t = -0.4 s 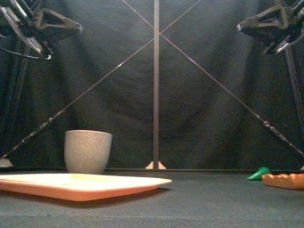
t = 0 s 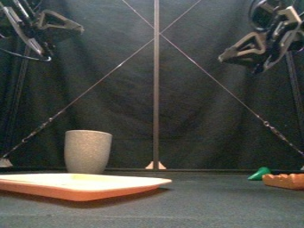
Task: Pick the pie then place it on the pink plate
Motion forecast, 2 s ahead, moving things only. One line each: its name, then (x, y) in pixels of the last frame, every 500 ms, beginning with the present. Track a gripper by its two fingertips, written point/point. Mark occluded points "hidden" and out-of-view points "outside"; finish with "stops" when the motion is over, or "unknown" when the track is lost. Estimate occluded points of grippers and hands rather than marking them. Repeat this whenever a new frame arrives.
robot's left gripper: (73, 34)/(73, 33) (73, 33)/(73, 33) (74, 35)/(74, 35) (74, 38)/(73, 37) (72, 41)/(72, 40)
robot's right gripper: (222, 61)/(222, 62) (207, 87)/(212, 104) (250, 106)/(260, 130) (295, 128)/outside (272, 149)/(294, 154)

